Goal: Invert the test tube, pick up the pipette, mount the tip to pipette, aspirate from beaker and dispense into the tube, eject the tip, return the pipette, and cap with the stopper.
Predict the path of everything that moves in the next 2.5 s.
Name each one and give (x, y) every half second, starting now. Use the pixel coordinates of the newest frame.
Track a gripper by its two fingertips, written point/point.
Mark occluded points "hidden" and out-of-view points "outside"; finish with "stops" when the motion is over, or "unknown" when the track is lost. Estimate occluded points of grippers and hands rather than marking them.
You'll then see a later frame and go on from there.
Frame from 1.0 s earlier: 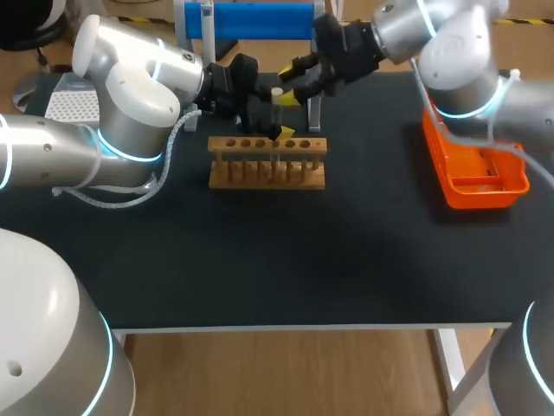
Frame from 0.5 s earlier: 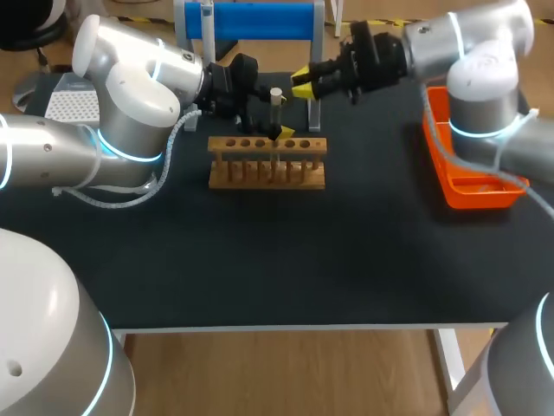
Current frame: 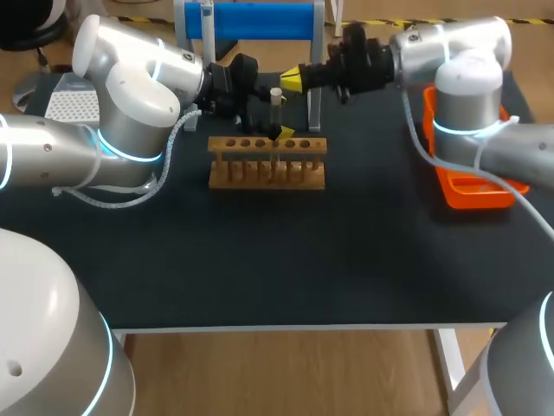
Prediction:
robot's right gripper: (278, 83)/(278, 82) (269, 80)/(269, 80) (270, 90)/(270, 90) (269, 89)/(269, 89) (280, 72)/(279, 61) (338, 103)/(337, 70)

